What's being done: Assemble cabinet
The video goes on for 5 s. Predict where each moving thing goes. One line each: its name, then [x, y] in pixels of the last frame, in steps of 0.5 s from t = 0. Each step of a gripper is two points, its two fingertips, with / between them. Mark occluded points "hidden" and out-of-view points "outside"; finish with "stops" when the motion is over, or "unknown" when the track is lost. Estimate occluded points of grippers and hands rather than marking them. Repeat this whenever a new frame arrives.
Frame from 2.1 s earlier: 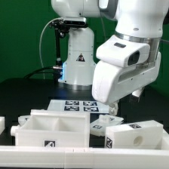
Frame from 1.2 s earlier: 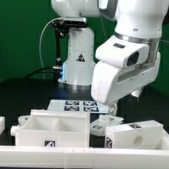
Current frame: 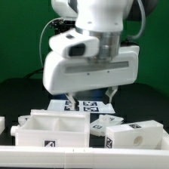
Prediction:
white cabinet body: [52, 131] [52, 131] [52, 131] [51, 131] [50, 132] [45, 131] [39, 129] [43, 127] [50, 124] [55, 124] [58, 122]
white cabinet door with handle: [39, 123] [39, 123] [39, 123] [39, 123] [39, 123] hidden hidden hidden hidden hidden [51, 112]
gripper: [74, 107]/[102, 103] [72, 103]/[103, 103] [71, 120]/[103, 119] [67, 126]/[98, 124] [80, 126]/[86, 125] [77, 123]/[82, 123] [71, 123]/[75, 123] [71, 123]/[75, 123] [69, 122]/[72, 124] [59, 121]/[60, 123] [60, 121]/[59, 123]

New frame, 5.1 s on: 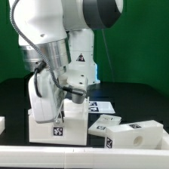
white cabinet body: [59, 122] [57, 125] [55, 128] [54, 130] stops
gripper: [60, 121]/[59, 123] [54, 126]/[54, 128] [55, 129]/[54, 131] [56, 132]/[56, 134] [59, 122]/[56, 136] [70, 94]/[68, 103] [71, 96]/[70, 106] [93, 88]/[95, 97] [92, 90]/[94, 101] [84, 93]/[87, 103] [84, 90]/[86, 103]

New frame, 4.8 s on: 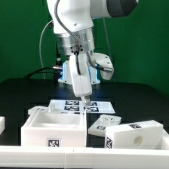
gripper: [86, 93]/[87, 104] [83, 89]/[84, 103] [82, 87]/[87, 100] [84, 85]/[94, 98] [86, 83]/[98, 96] [84, 84]/[97, 96] [80, 85]/[93, 97] [76, 86]/[90, 98] [77, 82]/[90, 94] [73, 83]/[88, 95] [71, 79]/[91, 89]

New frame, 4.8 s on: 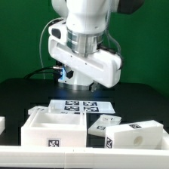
white cabinet door with handle: [51, 112] [51, 112] [51, 112] [51, 112] [51, 112] [51, 112] [52, 113] [52, 113] [52, 113] [57, 107] [61, 100]
gripper: [71, 78]/[91, 88] [70, 79]/[91, 89] [63, 81]/[87, 86] [52, 84]/[75, 87] [47, 92]/[69, 95] [36, 100]/[57, 103] [40, 104]/[62, 108] [44, 106]/[60, 109] [51, 108]/[53, 109] [55, 103]/[57, 103] [60, 94]/[62, 95]

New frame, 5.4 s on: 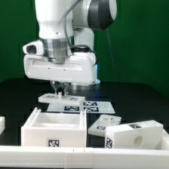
white cabinet door with handle: [62, 100] [64, 98] [65, 99] [73, 97] [72, 97] [70, 98] [69, 99] [71, 98] [73, 94] [68, 94] [73, 100]
gripper: [60, 95]/[62, 95] [62, 93]/[64, 94] [65, 94]/[65, 95] [72, 91]/[73, 92] [68, 90]/[69, 91] [70, 91]/[70, 92] [69, 94]/[70, 95] [70, 92]/[70, 93] [71, 89]/[72, 90] [67, 89]/[67, 90] [73, 95]/[73, 96]

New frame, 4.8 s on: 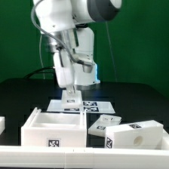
white cabinet door with handle: [72, 99] [75, 102] [70, 101] [73, 103] [74, 103] [74, 103] [74, 104] [74, 104] [75, 104] [77, 101] [79, 96]
gripper: [70, 92]/[70, 93] [74, 96]/[74, 96] [70, 95]/[70, 96] [73, 96]/[73, 97] [73, 97]/[73, 98] [74, 97]/[74, 98] [74, 97]/[74, 98] [74, 98]/[74, 98] [74, 98]/[74, 99] [76, 96]/[77, 97] [78, 92]/[78, 93]

